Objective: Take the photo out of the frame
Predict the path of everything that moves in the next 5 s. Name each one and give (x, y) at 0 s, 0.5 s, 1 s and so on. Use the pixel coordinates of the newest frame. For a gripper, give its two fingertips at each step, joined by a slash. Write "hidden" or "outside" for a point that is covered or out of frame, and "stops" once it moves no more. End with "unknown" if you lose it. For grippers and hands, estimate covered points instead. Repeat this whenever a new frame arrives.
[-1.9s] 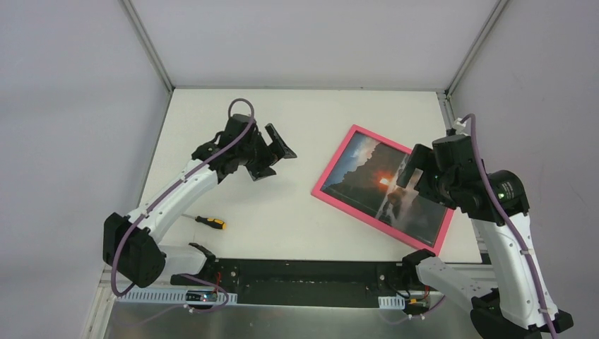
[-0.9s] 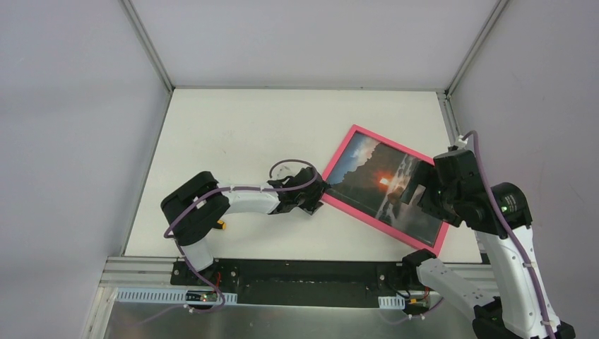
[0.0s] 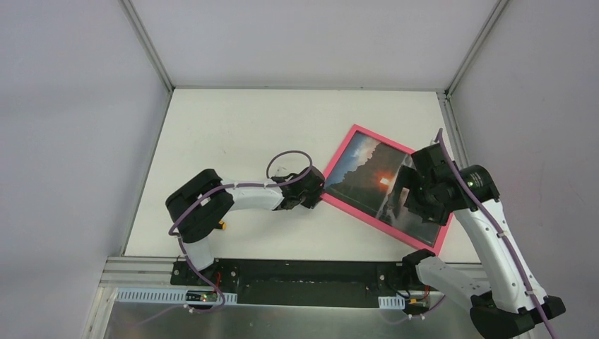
pink picture frame: (391, 185) (368, 185) (342, 182) (332, 180) (334, 181) (337, 177) (341, 176) (344, 177) (344, 178) (335, 172) (323, 164)
robot's left gripper: (318, 197)/(321, 192) (297, 186)/(300, 182) (261, 179)/(264, 175) (258, 177)/(260, 173) (257, 175)/(261, 168) (245, 166)/(260, 143) (278, 166)/(289, 147) (296, 164)/(304, 151) (305, 158)/(308, 154) (298, 156)/(301, 152) (286, 149)/(288, 144)
robot's right gripper: (391, 207)/(423, 219) (362, 208)/(392, 212) (318, 213)/(334, 205) (310, 220)/(318, 214) (310, 217)/(314, 213) (311, 207)/(315, 204) (310, 192)/(315, 191) (311, 185)/(316, 185) (312, 187)/(320, 187) (305, 192)/(334, 181) (306, 194)/(329, 178)

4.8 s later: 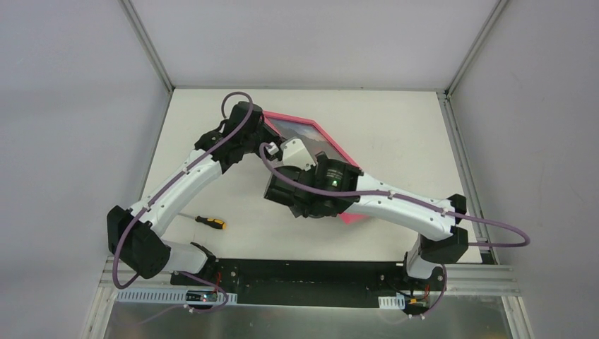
pink picture frame: (325, 164) (320, 164) (318, 163) (318, 159) (329, 147) (343, 139) (339, 153) (334, 168) (351, 173) (375, 175) (384, 174)
robot's left gripper: (287, 148)/(290, 143) (281, 148)/(284, 144) (277, 147)/(279, 142) (264, 143)/(275, 124) (217, 109)/(238, 86) (228, 111)/(252, 92) (262, 140)/(285, 126) (262, 172)/(285, 160) (271, 187)/(293, 177) (329, 218)/(352, 210) (317, 219)/(339, 206)
robot's right gripper: (302, 197)/(328, 182) (316, 194)/(331, 180) (320, 188)/(325, 183) (322, 182)/(326, 178) (337, 162)/(343, 158) (354, 143)/(360, 144) (360, 186)/(364, 189) (368, 202)/(373, 205) (381, 201)/(403, 213) (386, 192)/(407, 207) (389, 192)/(410, 208)

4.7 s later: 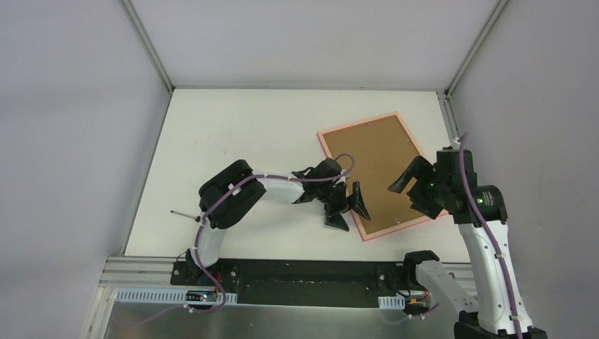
yellow and black screwdriver: (200, 219) (200, 219) (200, 219) (200, 219) (265, 185) (321, 158) (328, 160) (332, 161) stops
robot's left gripper: (348, 227)/(369, 217) (265, 204)/(287, 186) (203, 237)/(216, 213) (216, 233)/(220, 221) (252, 193)/(256, 187) (340, 165)/(343, 159) (345, 166)/(347, 158) (346, 166)/(347, 158) (345, 167)/(346, 159) (347, 165)/(348, 158) (350, 166)/(351, 158)
robot's right gripper: (391, 188)/(411, 204) (382, 193)/(403, 209) (369, 181)/(390, 197) (363, 184)/(386, 198) (355, 201)/(378, 217) (348, 185)/(364, 197) (335, 177)/(350, 184) (341, 160)/(356, 168) (337, 159)/(348, 164) stops

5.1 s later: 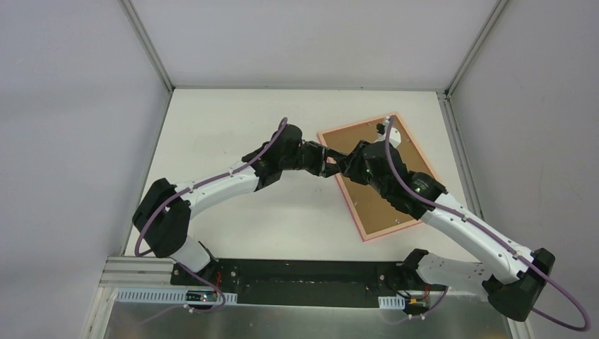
yellow and black screwdriver: (335, 162) (344, 164) (348, 181) (324, 198) (311, 199) (309, 193) (314, 186) (319, 183) (354, 160) (348, 143) (341, 138)
robot's left gripper: (349, 165)/(350, 157) (342, 176)/(347, 148) (298, 164)/(313, 152) (314, 184)/(325, 189) (318, 200)/(321, 202) (323, 189)/(325, 190) (329, 180)/(330, 181) (325, 178)/(331, 179) (296, 159)/(309, 154) (286, 169)/(301, 167) (280, 171)/(296, 171)
robot's right gripper: (341, 162)/(347, 165) (350, 165)/(353, 166) (360, 181)/(363, 183) (345, 192)/(347, 194) (338, 189)/(340, 192) (325, 173)/(335, 191) (324, 161)/(332, 174) (328, 165)/(333, 170) (363, 147)/(369, 151) (353, 126)/(360, 129) (344, 122)/(351, 125)

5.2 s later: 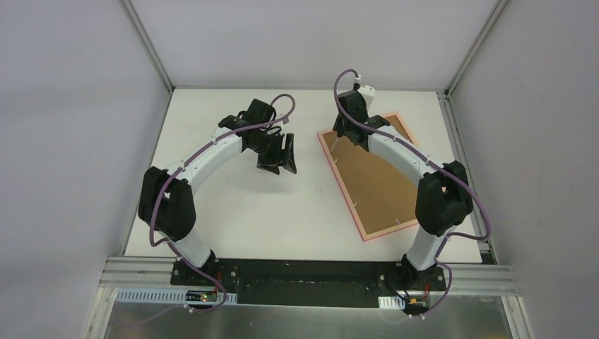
yellow and black screwdriver: (338, 137) (336, 138) (336, 140) (335, 141) (337, 144) (341, 149) (354, 168) (364, 181) stops
robot's left gripper: (280, 171)/(296, 171) (280, 172)/(296, 171) (280, 172)/(295, 171) (280, 172)/(295, 171) (280, 172)/(295, 171) (280, 172)/(295, 172) (281, 172)/(297, 172) (307, 178)/(321, 173) (325, 183)/(338, 175) (331, 180)/(340, 172) (334, 178)/(337, 175)
robot's right gripper: (340, 124)/(347, 126) (338, 125)/(345, 127) (337, 124)/(344, 125) (336, 130)/(343, 131) (338, 134)/(346, 135) (341, 136)/(348, 137) (352, 151)/(360, 153) (367, 171)/(375, 173) (372, 174)/(380, 177) (371, 177)/(378, 180) (368, 170)/(376, 173)

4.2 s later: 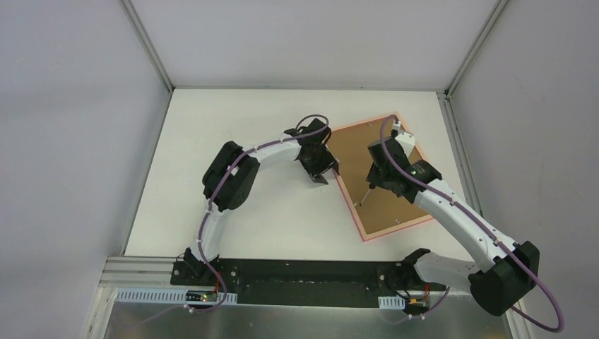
pink picture frame: (384, 174) (384, 174) (384, 174) (384, 174) (384, 174) (383, 174) (380, 174) (380, 174) (369, 172) (350, 165) (343, 163)
yellow and black screwdriver: (371, 187) (367, 185) (364, 183) (362, 184) (362, 188) (369, 191) (387, 189) (401, 204) (403, 215) (383, 214) (369, 203)
robot's left gripper: (327, 182)/(338, 174) (334, 178)/(339, 173) (334, 178)/(337, 175) (334, 178)/(337, 175) (333, 179)/(336, 176) (333, 179)/(336, 176) (326, 184)/(337, 175) (339, 201)/(349, 195) (334, 201)/(339, 199) (299, 171)/(303, 172) (295, 163)/(298, 165)
robot's right gripper: (373, 176)/(380, 178) (369, 176)/(376, 178) (366, 169)/(373, 171) (362, 172)/(370, 174) (362, 177)/(370, 178) (369, 179)/(377, 180) (394, 176)/(402, 178) (406, 193)/(415, 196) (410, 200)/(418, 203) (385, 198)/(393, 200) (362, 179)/(371, 181)

